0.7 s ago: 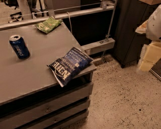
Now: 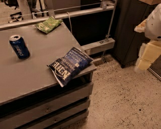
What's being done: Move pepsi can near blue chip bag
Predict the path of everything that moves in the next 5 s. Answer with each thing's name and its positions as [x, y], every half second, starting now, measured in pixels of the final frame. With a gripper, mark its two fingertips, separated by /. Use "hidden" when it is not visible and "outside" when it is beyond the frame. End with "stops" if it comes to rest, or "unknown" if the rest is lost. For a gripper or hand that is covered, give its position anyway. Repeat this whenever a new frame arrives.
blue Pepsi can: [20, 47] [20, 47] [20, 47] [20, 47] [20, 47] [20, 47] [20, 47] [20, 47] [20, 47] [20, 47] [27, 44]
robot gripper: [138, 71]/[135, 29] [110, 58]/[109, 21] [81, 45]/[84, 12] [79, 46]/[82, 13] [72, 48]/[75, 17] [52, 47]/[55, 19] [33, 46]/[36, 22] [22, 50]/[24, 26] [18, 55]/[19, 31] [16, 53]/[19, 36] [23, 48]/[27, 35]

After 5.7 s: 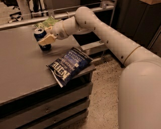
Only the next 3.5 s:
blue Pepsi can: [43, 39] [58, 41] [68, 43] [73, 45] [74, 45] stops
blue Kettle chip bag: [70, 66] [70, 66] [71, 66] [73, 67] [73, 68] [73, 69] [74, 69] [74, 70]
robot gripper: [39, 43]/[43, 31] [54, 44]/[59, 32] [65, 46]/[70, 35] [69, 48]/[75, 36] [70, 49]/[76, 38] [72, 52]/[79, 36] [74, 54]/[82, 35] [78, 54]/[88, 33]

